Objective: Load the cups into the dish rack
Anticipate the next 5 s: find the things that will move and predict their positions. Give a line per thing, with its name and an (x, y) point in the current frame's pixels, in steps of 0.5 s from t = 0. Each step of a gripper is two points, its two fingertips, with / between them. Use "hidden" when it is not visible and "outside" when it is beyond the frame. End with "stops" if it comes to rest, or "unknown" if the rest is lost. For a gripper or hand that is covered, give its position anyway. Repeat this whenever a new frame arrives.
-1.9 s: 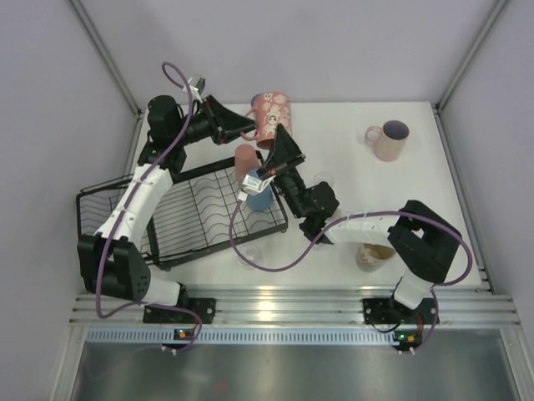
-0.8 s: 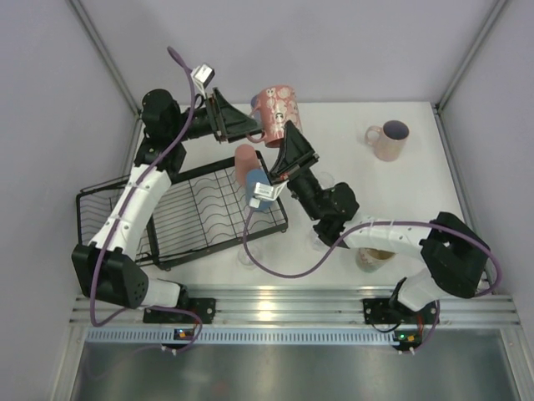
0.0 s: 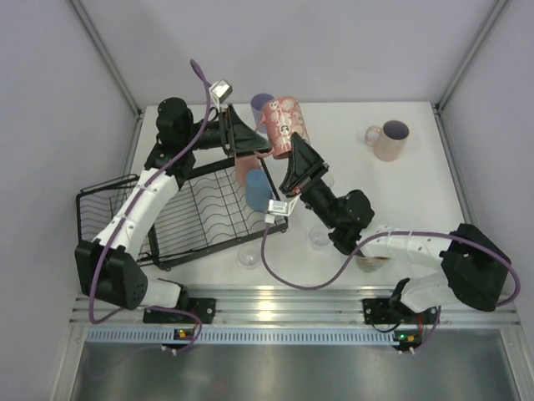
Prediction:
pink patterned mug: (285, 127) (281, 136) (281, 137) (279, 129) (268, 119) (248, 117) (221, 135) (195, 152) (176, 165) (173, 170) (185, 171)
robot's left gripper: (271, 148)/(272, 144) (271, 166)/(272, 163) (268, 166)/(269, 163) (270, 154)/(271, 151) (263, 140)/(265, 138) (241, 139)/(245, 137) (199, 154)/(205, 152) (181, 181)/(186, 179) (173, 183)/(178, 180) (170, 188)/(175, 185) (182, 188)/(187, 186)
robot's right gripper: (291, 134)/(291, 134) (284, 146)/(285, 145) (273, 150)/(273, 149) (275, 148)/(278, 145) (271, 152)/(286, 146) (330, 111)/(381, 103) (350, 118)/(398, 116) (349, 126)/(395, 123) (346, 128)/(392, 125) (306, 127)/(346, 116) (233, 111)/(262, 93)

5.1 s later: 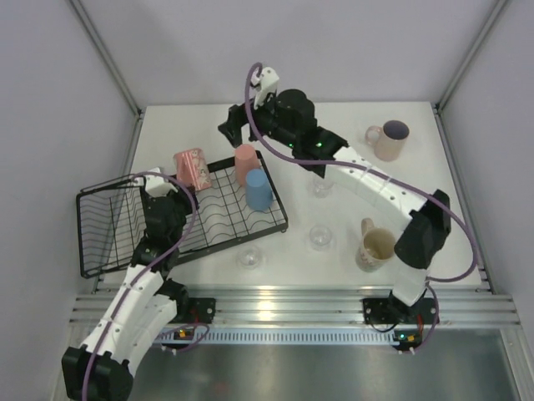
pink patterned mug: (192, 170) (203, 170) (203, 171) (200, 175) (198, 181) (200, 191) (199, 194) (198, 195) (198, 195) (190, 197) (172, 201)
robot's left gripper: (186, 188)/(191, 186) (194, 187)/(199, 186) (194, 188)/(199, 187) (193, 188)/(198, 187) (189, 195)/(195, 193) (191, 201)/(196, 199) (191, 202)/(196, 199) (185, 193)/(194, 188) (181, 190)/(199, 180) (180, 183)/(199, 177) (161, 181)/(181, 176)
robot's right gripper: (219, 127)/(245, 110) (208, 130)/(228, 126) (204, 138)/(222, 138) (201, 145)/(221, 144) (211, 149)/(233, 146) (228, 127)/(252, 121) (241, 131)/(265, 125) (256, 126)/(280, 121) (267, 124)/(291, 120) (283, 118)/(307, 113) (286, 125)/(310, 119)

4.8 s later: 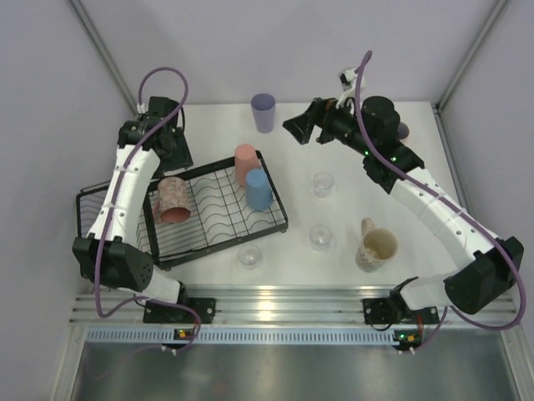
pink patterned mug: (173, 200) (171, 203) (171, 203) (171, 203) (171, 207) (174, 207) (180, 205) (187, 201) (185, 197) stops
robot's left gripper: (163, 174)/(184, 168) (162, 188)/(187, 183) (164, 191)/(187, 179) (152, 207)/(174, 192) (158, 212)/(179, 197) (159, 212)/(181, 198) (172, 206)/(194, 193) (175, 206)/(199, 193) (172, 201)/(196, 187) stops
robot's right gripper: (285, 122)/(308, 116) (290, 124)/(314, 117) (291, 125)/(315, 118) (292, 124)/(317, 116) (295, 124)/(319, 115) (296, 123)/(320, 115) (297, 124)/(321, 116) stops

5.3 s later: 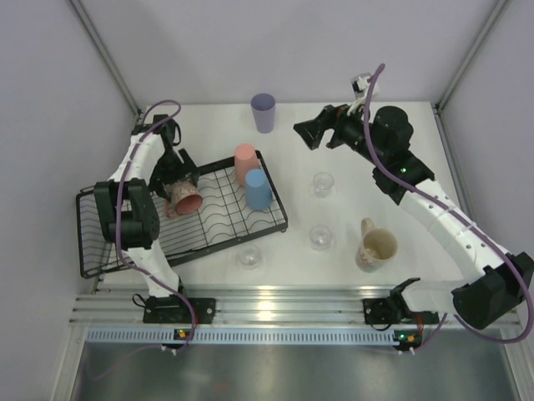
pink patterned mug: (184, 196) (188, 189) (193, 187) (196, 187) (197, 189) (198, 190) (203, 176) (227, 142) (267, 107) (294, 77) (295, 82)
robot's left gripper: (171, 199)/(194, 187) (174, 189)/(198, 176) (181, 189)/(203, 174) (183, 190)/(204, 173) (186, 192)/(205, 174) (188, 193)/(206, 174) (189, 189)/(207, 168) (180, 146)/(197, 124) (204, 106)/(212, 97) (275, 115)/(278, 115) (281, 120)/(286, 124)
robot's right gripper: (296, 124)/(320, 116) (283, 113)/(307, 104) (250, 127)/(267, 121) (211, 168)/(226, 162) (200, 188)/(215, 181) (210, 188)/(214, 186) (216, 180)/(217, 180) (234, 140)/(235, 140) (310, 92)/(310, 92) (309, 78)/(309, 77) (309, 83)/(310, 82)

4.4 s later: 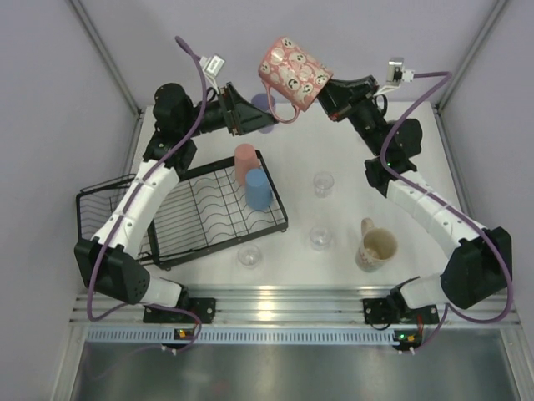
pink patterned mug: (294, 76) (294, 81) (295, 86) (291, 94) (286, 98) (271, 106) (208, 129) (169, 183) (166, 189) stops
robot's left gripper: (271, 117)/(276, 117) (282, 116)/(286, 120) (279, 131)/(283, 138) (283, 122)/(284, 124) (286, 129)/(286, 128) (278, 130)/(280, 129) (214, 148)/(218, 146) (174, 199)/(179, 196) (175, 202)/(179, 200) (174, 203)/(178, 201) (170, 208)/(183, 199)
robot's right gripper: (310, 77)/(310, 76) (310, 82)/(310, 82) (314, 84)/(314, 84) (307, 92)/(307, 92) (295, 99)/(295, 98) (291, 103)/(297, 96) (303, 132)/(316, 121) (312, 132)/(327, 121) (317, 131)/(333, 119) stops

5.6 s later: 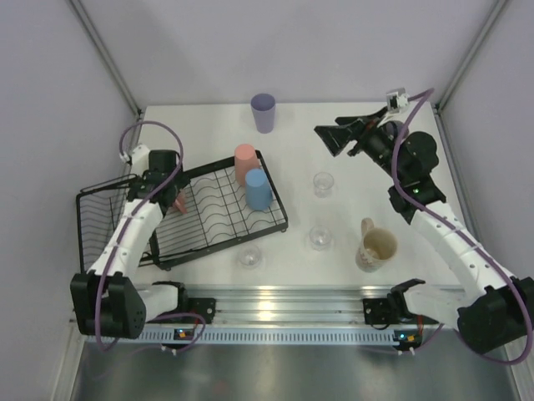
peach mug with dark interior: (389, 140) hidden (389, 140) (389, 140) (388, 141) (385, 145) (357, 130) (309, 135) (290, 145) (281, 148) (280, 145)
robot's left gripper: (157, 198)/(177, 181) (171, 156)/(193, 142) (231, 165)/(253, 162) (227, 171)/(248, 169) (229, 174)/(249, 173) (232, 175)/(252, 173) (257, 157)/(266, 154) (271, 156)/(274, 148) (274, 170)/(277, 160) (276, 170)/(276, 163) (277, 170)/(277, 166)
robot's right gripper: (318, 125)/(337, 118) (315, 103)/(339, 106) (390, 104)/(410, 113) (404, 120)/(420, 129) (400, 142)/(406, 145) (401, 147)/(403, 148) (369, 108)/(371, 108) (319, 123)/(322, 122) (304, 130)/(306, 128) (295, 132)/(298, 130) (294, 129)/(297, 127)

